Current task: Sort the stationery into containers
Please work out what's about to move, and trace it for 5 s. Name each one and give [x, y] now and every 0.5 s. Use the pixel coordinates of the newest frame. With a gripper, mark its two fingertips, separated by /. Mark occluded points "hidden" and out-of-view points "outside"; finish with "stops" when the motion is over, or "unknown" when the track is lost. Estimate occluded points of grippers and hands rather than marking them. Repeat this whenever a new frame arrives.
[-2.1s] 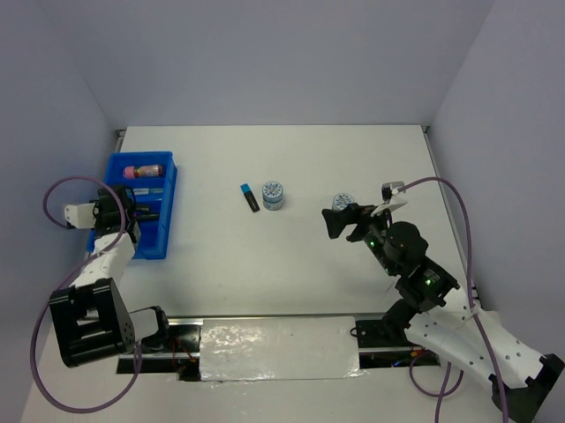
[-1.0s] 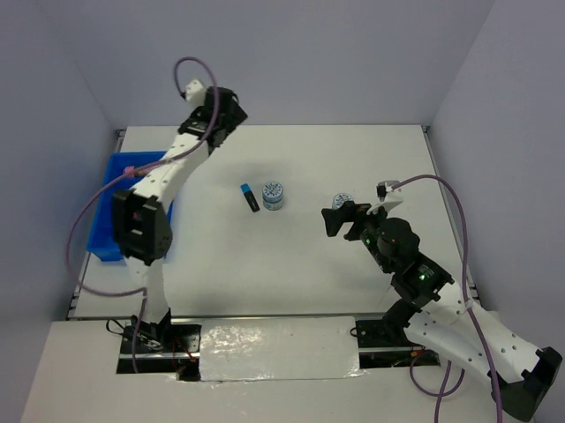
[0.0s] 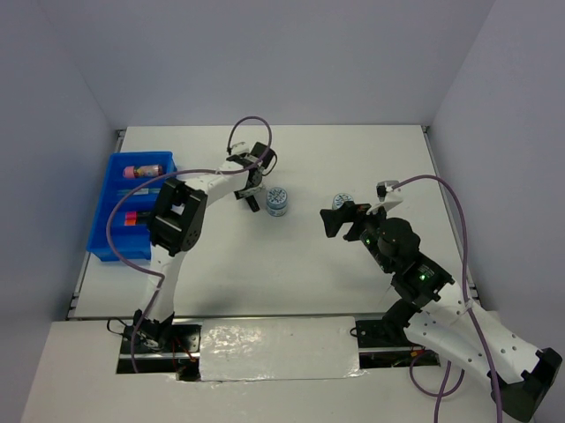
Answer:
black highlighter with blue cap: [250, 197] [219, 188] [185, 198] [150, 209] hidden [142, 211] stops
blue jar with patterned lid: [277, 202] [277, 202] [277, 202] [277, 202] [277, 202] [277, 202] [277, 202] [274, 202] [255, 205] [150, 218] [136, 226]
robot's left gripper: [241, 196]/[253, 192] [216, 187]/[224, 183] [113, 222]/[115, 213] [118, 214]/[119, 204] [120, 216]/[127, 188] [264, 152]/[290, 155] [272, 183]/[296, 192] [266, 190]/[290, 200] [246, 192]/[267, 196] [107, 220]/[125, 200] [115, 234]/[132, 215]
robot's right gripper: [323, 209]/[350, 208] [323, 210]/[350, 208] [320, 210]/[347, 208] [318, 211]/[345, 209] [317, 211]/[344, 209] [343, 204]/[371, 208] [339, 205]/[367, 209] [335, 207]/[363, 209] stops

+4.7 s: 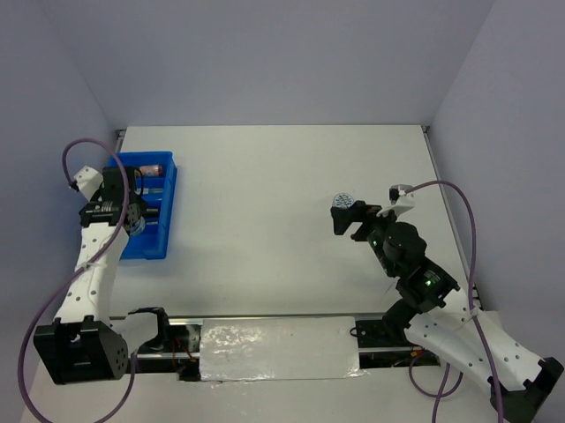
blue jar with patterned lid: [134, 223] [137, 228] [139, 233] stops
blue jar with patterned lid: [342, 207] [342, 207] [342, 207] [342, 207] [342, 207] [342, 207] [342, 207] [341, 207] [300, 203] [142, 211] hidden
robot's left gripper: [112, 227]/[130, 208] [119, 235]/[135, 216] [123, 237]/[139, 219] [122, 238]/[144, 215] [260, 151]/[289, 152] [331, 182]/[353, 198] [337, 187]/[357, 204] [339, 196]/[353, 208] [296, 185]/[316, 193] [120, 221]/[137, 202] [99, 235]/[111, 213]
robot's right gripper: [333, 207]/[361, 209] [332, 208]/[360, 209] [331, 208]/[358, 209] [330, 208]/[358, 209] [373, 207]/[399, 223] [389, 209]/[412, 227] [383, 208]/[407, 225] [382, 206]/[405, 222] [378, 207]/[403, 222] [362, 204]/[388, 215] [351, 204]/[378, 213]

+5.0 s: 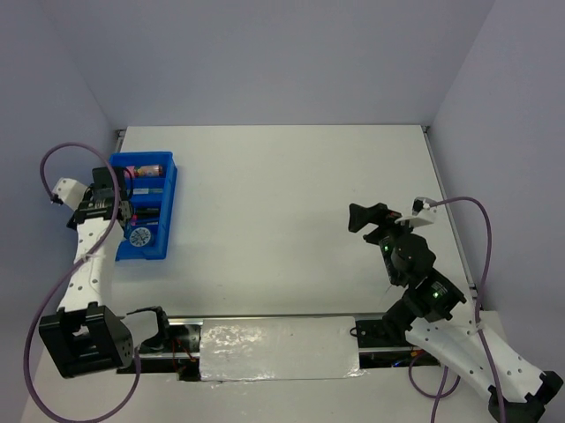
robot's left gripper: [100, 234]/[112, 212] [92, 244]/[101, 221] [98, 239]/[107, 217] [97, 245]/[106, 221] [108, 226]/[124, 199] [130, 203]/[162, 191] [114, 243]/[148, 234] [111, 253]/[146, 243] [111, 253]/[146, 243] [115, 251]/[149, 241] [117, 250]/[151, 239]
robot's right gripper: [352, 204]/[378, 213] [343, 206]/[369, 213] [340, 206]/[365, 212] [338, 207]/[364, 213] [334, 207]/[361, 212] [345, 190]/[376, 189] [391, 216]/[425, 216] [408, 240]/[442, 241] [411, 242]/[444, 243] [410, 242]/[443, 243] [404, 241]/[437, 241]

